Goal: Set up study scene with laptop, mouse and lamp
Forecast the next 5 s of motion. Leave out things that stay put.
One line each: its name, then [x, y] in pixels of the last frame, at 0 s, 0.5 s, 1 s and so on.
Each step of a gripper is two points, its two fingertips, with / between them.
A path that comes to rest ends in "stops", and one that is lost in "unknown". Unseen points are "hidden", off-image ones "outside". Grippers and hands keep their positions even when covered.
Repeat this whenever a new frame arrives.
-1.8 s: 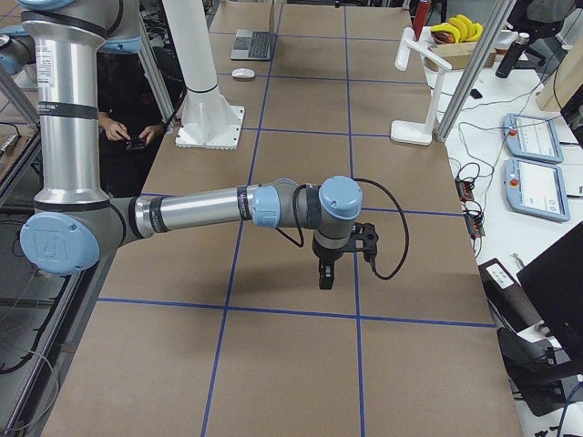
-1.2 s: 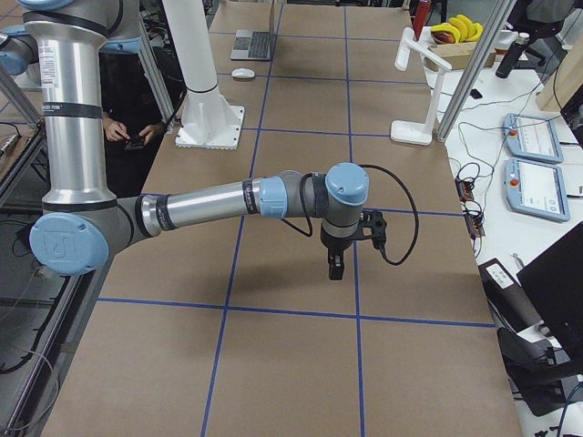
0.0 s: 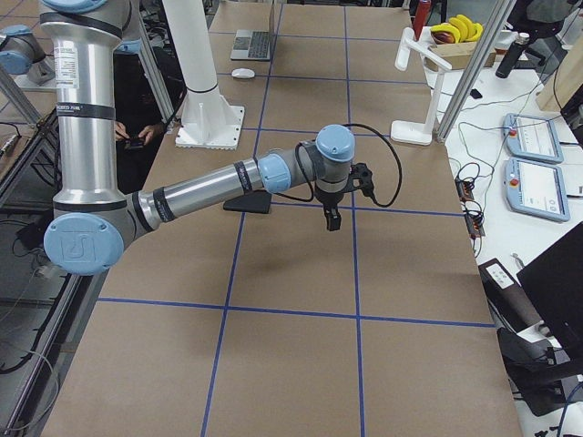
robot's left gripper: [311, 1]/[300, 4] [293, 4]/[281, 5] [281, 10]/[269, 10] [277, 14]/[265, 11] [275, 17]/[262, 14] [275, 21]/[261, 17] [277, 22]/[264, 19] [279, 22]/[267, 19] [277, 21]/[271, 19] stops

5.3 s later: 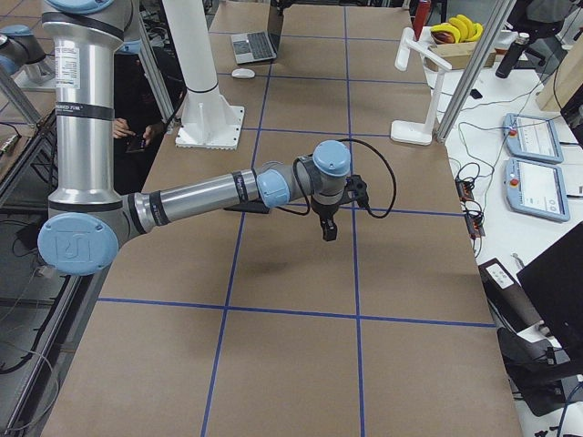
grey laptop: [260, 42] [267, 42] [279, 45] [297, 50] [313, 57] [318, 67] [323, 77] [325, 81] [328, 85] [330, 89] [335, 90]
robot's left gripper: [278, 16]/[277, 16] [282, 12]/[281, 12] [293, 12]/[292, 12] [309, 13]/[308, 13] [334, 19]/[333, 19] [346, 25]/[345, 25] [341, 42]/[340, 42] [339, 52]/[338, 52] [345, 55]/[344, 55] [350, 56]/[349, 56] [355, 61]/[354, 61]

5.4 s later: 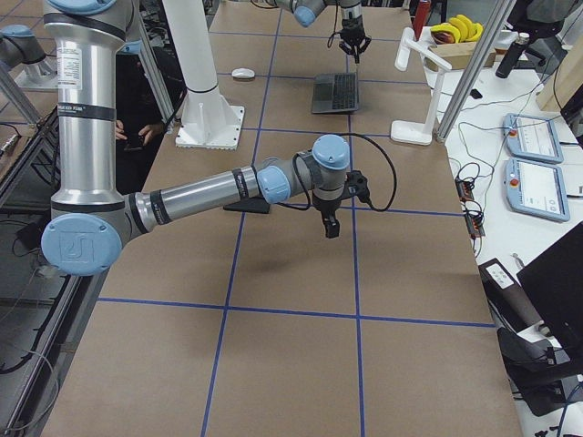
robot's left gripper: [356, 63]/[355, 64] [356, 64]/[354, 64] [362, 58]/[351, 60] [356, 45]/[337, 50] [329, 33]/[314, 40] [308, 30]/[303, 38] [289, 43]/[290, 50] [277, 51]/[279, 59] [262, 57]/[262, 67] [255, 59]/[253, 67] [255, 58]/[253, 67]
robot's right gripper: [320, 210]/[329, 235] [320, 209]/[330, 234] [322, 207]/[332, 232] [322, 202]/[332, 226] [302, 190]/[311, 213] [289, 179]/[293, 202] [277, 177]/[279, 197] [274, 163]/[277, 184] [271, 162]/[275, 183] [257, 179]/[260, 200] [249, 190]/[253, 210]

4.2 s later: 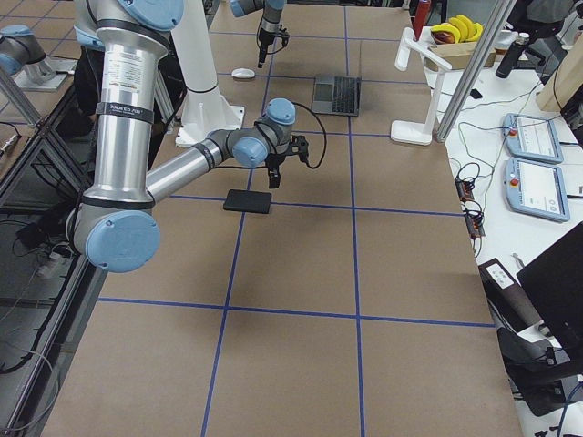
black mouse pad: [248, 201] [248, 201] [248, 201] [248, 201] [248, 201] [248, 201] [249, 200] [261, 193] [283, 181] [319, 153] [344, 123]
robot's right gripper: [267, 168]/[270, 189] [253, 183]/[256, 204] [248, 192]/[252, 212] [240, 195]/[245, 215] [238, 200]/[242, 217] [238, 205]/[240, 214] [240, 207]/[240, 209] [246, 199]/[247, 199] [271, 179]/[271, 179] [310, 146]/[310, 147] [341, 119]/[341, 119]

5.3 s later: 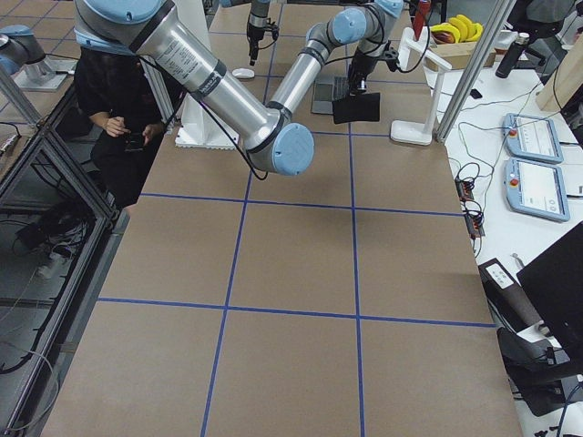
black mouse pad: [356, 108] [347, 102] [327, 118] [312, 139] stops
robot's left gripper: [249, 57]/[250, 66] [248, 58]/[249, 66] [247, 58]/[247, 67] [247, 59]/[246, 68] [245, 63]/[244, 73] [240, 65]/[240, 74] [240, 66]/[239, 75] [240, 67]/[238, 75] [240, 69]/[238, 77] stops
robot's right gripper: [348, 101]/[348, 101] [347, 82]/[347, 83] [345, 77]/[347, 84] [343, 82]/[351, 98] [341, 90]/[350, 107] [341, 93]/[350, 109] stops

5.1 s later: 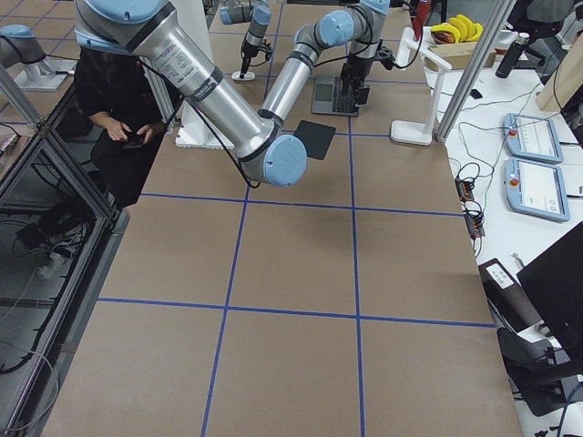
white computer mouse: [243, 76] [250, 72] [257, 69] [267, 77] hidden hidden hidden [320, 126] [320, 132] stops
robot's left gripper: [241, 72]/[239, 78] [242, 69]/[241, 75] [253, 65]/[253, 70] [268, 77]/[268, 81] [288, 87]/[288, 92] [304, 106]/[304, 112] [313, 118]/[314, 124] [316, 121]/[317, 128] [316, 119]/[317, 128] [314, 97]/[314, 107] [321, 67]/[318, 77]
robot's right gripper: [343, 97]/[354, 112] [343, 96]/[354, 111] [341, 97]/[352, 113] [341, 105]/[351, 122] [342, 109]/[351, 126] [343, 113]/[351, 131] [345, 116]/[352, 134] [346, 118]/[353, 137] [349, 121]/[356, 139] [357, 128]/[364, 147] [363, 150]/[368, 169]

